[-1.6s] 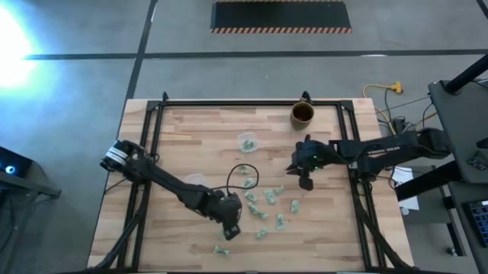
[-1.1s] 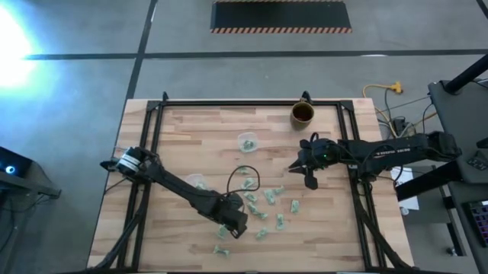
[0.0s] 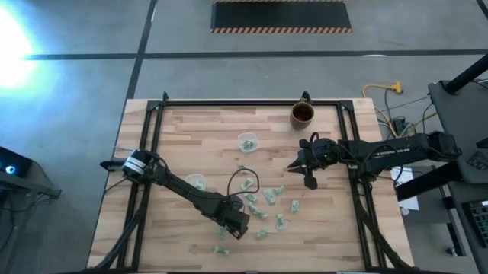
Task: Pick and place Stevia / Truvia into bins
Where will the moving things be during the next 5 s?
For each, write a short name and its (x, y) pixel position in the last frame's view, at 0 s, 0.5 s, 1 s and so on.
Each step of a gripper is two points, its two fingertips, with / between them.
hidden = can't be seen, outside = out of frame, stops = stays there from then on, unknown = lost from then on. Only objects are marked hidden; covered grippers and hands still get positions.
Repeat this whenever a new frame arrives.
robot's left gripper: (228, 220)/(233, 226) (233, 220)/(233, 220) (219, 196)/(219, 196) (195, 184)/(195, 184) (192, 183)/(193, 184) (206, 191)/(211, 195) (223, 221)/(225, 226) (228, 234)/(230, 239) (219, 232)/(220, 237) (217, 228)/(218, 234) (228, 212)/(230, 217)

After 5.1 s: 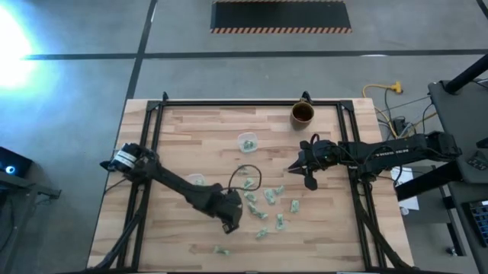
robot's left gripper: (230, 207)/(232, 212) (232, 205)/(233, 211) (230, 204)/(231, 209) (233, 206)/(233, 212) (235, 206)/(235, 207) (235, 193)/(235, 193) (204, 180)/(204, 180) (201, 187)/(201, 187) (199, 187)/(200, 188) (204, 189)/(206, 192) (211, 182)/(214, 185)
robot's right gripper: (288, 172)/(288, 169) (289, 172)/(288, 170) (289, 173)/(289, 170) (288, 172)/(288, 170) (288, 172)/(288, 170) (288, 172)/(288, 170) (288, 172)/(288, 170) (288, 172)/(288, 170) (288, 172)/(288, 170) (290, 182)/(290, 180) (285, 189)/(284, 187)

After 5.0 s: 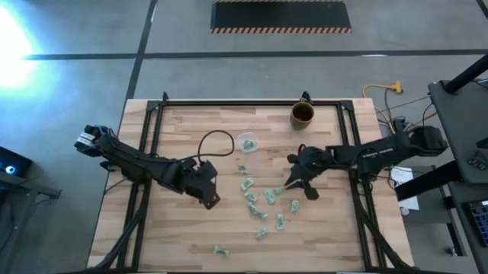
robot's left gripper: (211, 182)/(214, 185) (220, 226)/(221, 230) (226, 250)/(226, 255) (222, 248)/(222, 254) (223, 247)/(222, 254) (222, 250)/(222, 257) (222, 251)/(222, 252) (222, 226)/(222, 226) (198, 187)/(198, 188) (196, 184)/(197, 185) (196, 182)/(196, 183)

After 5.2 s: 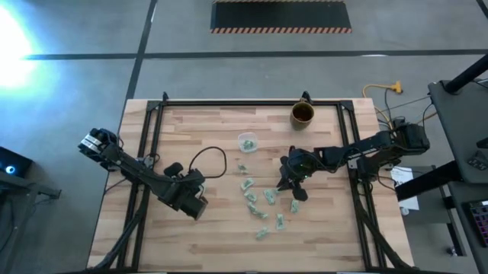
green sweetener packet: (278, 190) (278, 190) (278, 190) (279, 190) hidden hidden hidden (248, 142) stops
robot's left gripper: (196, 182)/(196, 183) (195, 184)/(197, 188) (201, 175)/(204, 179) (208, 154)/(211, 158) stops
robot's right gripper: (277, 190)/(277, 188) (278, 191)/(277, 189) (277, 191)/(276, 188) (279, 193)/(277, 187) (276, 192)/(274, 189) (273, 187)/(273, 187) (251, 159)/(251, 159) (246, 144)/(246, 144) (243, 141)/(243, 141) (245, 140)/(245, 138) (250, 147)/(250, 142)

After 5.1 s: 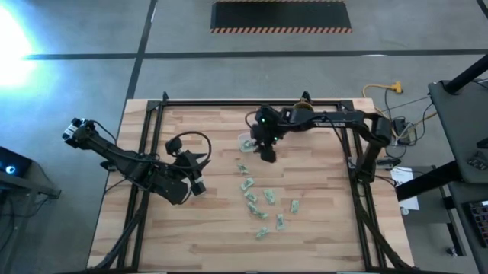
green sweetener packet: (294, 206) (294, 206) (294, 206) (294, 206) (294, 206) hidden hidden hidden hidden hidden (248, 138)
robot's right gripper: (254, 153)/(254, 148) (271, 178)/(270, 174) (293, 196)/(292, 193) (296, 203)/(294, 200) (296, 211)/(291, 205) (296, 212)/(290, 204) (294, 208)/(291, 203) (290, 206)/(290, 206) (272, 195)/(272, 195) (253, 151)/(253, 151) (248, 139)/(248, 139)

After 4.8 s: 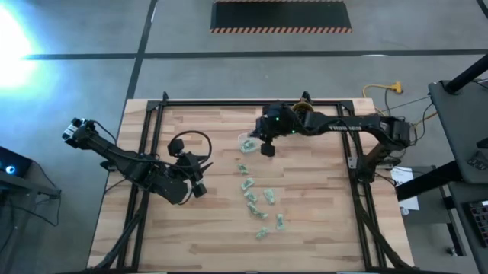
robot's left gripper: (209, 156)/(212, 161) (209, 156)/(212, 161) (209, 156)/(212, 161) (209, 156)/(212, 161) (209, 156)/(212, 161) (227, 176)/(228, 181) (239, 178)/(240, 183) (248, 180)/(249, 184) (245, 183)/(247, 186) (244, 182)/(246, 185) (242, 179)/(245, 182)
robot's right gripper: (250, 136)/(250, 136) (247, 142)/(247, 142) (244, 137)/(244, 137) (243, 139)/(244, 136) (257, 153)/(257, 149) (280, 169)/(279, 165) (295, 177)/(294, 174) (300, 179)/(300, 175) (300, 178)/(299, 175) (292, 173)/(291, 170) (290, 170)/(289, 166)

